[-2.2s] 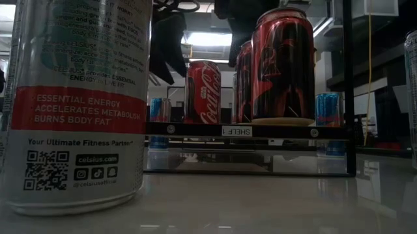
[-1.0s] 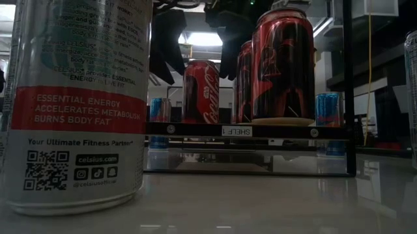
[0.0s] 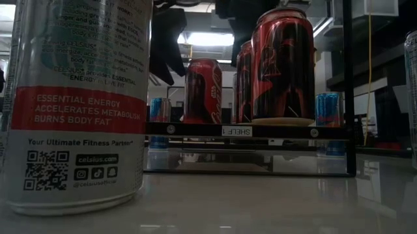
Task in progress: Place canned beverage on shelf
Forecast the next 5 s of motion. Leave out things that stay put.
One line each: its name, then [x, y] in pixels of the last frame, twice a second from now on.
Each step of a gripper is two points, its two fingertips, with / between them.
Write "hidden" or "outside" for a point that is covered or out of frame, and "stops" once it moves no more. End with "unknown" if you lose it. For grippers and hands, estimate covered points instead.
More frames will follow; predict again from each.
red Coca-Cola can: [203, 92] [216, 92] [227, 92] [229, 92] [239, 92] [243, 92] [247, 92] [250, 92] [253, 92] [255, 92] hidden
left gripper: [173, 85]/[184, 76] [186, 82]/[200, 71] [194, 81]/[209, 70] [187, 89]/[203, 83] [204, 96]/[222, 86] [208, 93]/[226, 81] [211, 90]/[231, 77] [213, 91]/[233, 77] [213, 95]/[235, 81] [214, 99]/[236, 85] [194, 77]/[213, 61]
right gripper: [233, 66]/[245, 69] [247, 53]/[260, 56] [259, 42]/[272, 45] outside outside outside outside outside outside outside outside

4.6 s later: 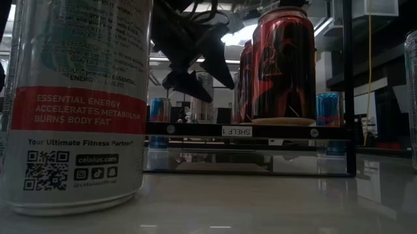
left gripper: [212, 102]/[234, 90] [190, 70]/[207, 53] [168, 44]/[183, 26] [148, 46]/[170, 39] [141, 62]/[164, 57] [145, 77]/[170, 72] [151, 98]/[174, 94] [145, 106]/[171, 102] [145, 115]/[171, 112] [148, 117]/[168, 114] [148, 109]/[168, 106]

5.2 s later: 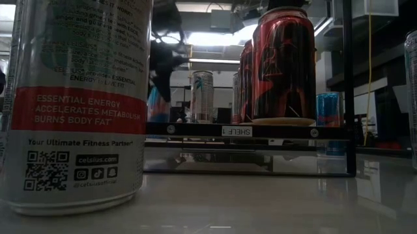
blue and silver Red Bull can: [158, 112] [164, 69] [179, 35] [181, 39] [181, 53] [181, 63] stops
left gripper: [147, 104]/[168, 101] [148, 56]/[166, 47] [155, 19]/[170, 2] [154, 19]/[174, 6] [155, 33]/[178, 21] [156, 44]/[181, 31] [158, 44]/[185, 27] stops

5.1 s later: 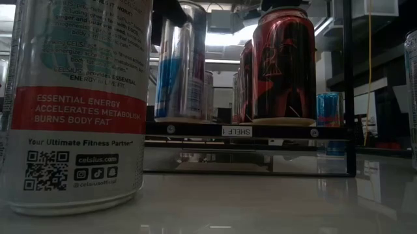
left gripper: [157, 44]/[184, 25] [152, 38]/[173, 12] [149, 29]/[160, 1] outside outside outside outside outside outside outside outside
right gripper: outside outside outside outside [287, 45]/[309, 47] [292, 66]/[315, 68] [293, 83]/[316, 86] [290, 90]/[312, 93] [293, 99]/[313, 103] [294, 100]/[314, 104] [301, 104]/[319, 106]

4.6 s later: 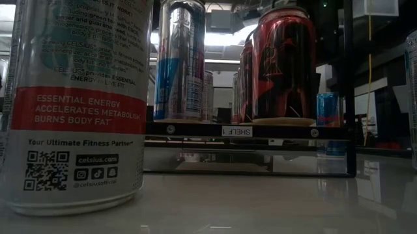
blue and silver Red Bull can: [330, 124] [330, 124] [331, 124] [331, 124] hidden hidden hidden [235, 10] [219, 13] [212, 19] [207, 20]
right gripper: [295, 101]/[314, 104] [303, 105]/[321, 107] [311, 109]/[328, 110] [319, 113]/[334, 113] [302, 80]/[317, 79] [284, 46]/[300, 45] [264, 23]/[280, 24] [242, 8]/[257, 12] [225, 1]/[240, 6] [218, 5]/[232, 11] [214, 6]/[228, 14]

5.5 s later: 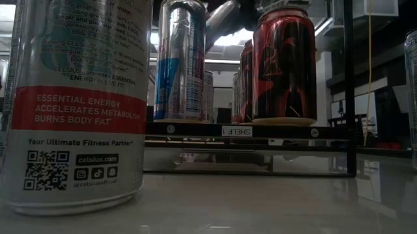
blue and silver Red Bull can: [205, 30] [196, 26] [190, 24] [193, 27] [193, 28] [193, 29] [193, 30] hidden hidden hidden hidden
right gripper: [208, 18]/[220, 31] [201, 15]/[213, 28] [195, 14]/[207, 26] [197, 19]/[208, 33] [197, 19]/[209, 35] [197, 19]/[209, 34] [197, 18]/[210, 33] [194, 14]/[209, 26] [189, 7]/[208, 15] [194, 2]/[213, 8] [214, 9]/[234, 11]

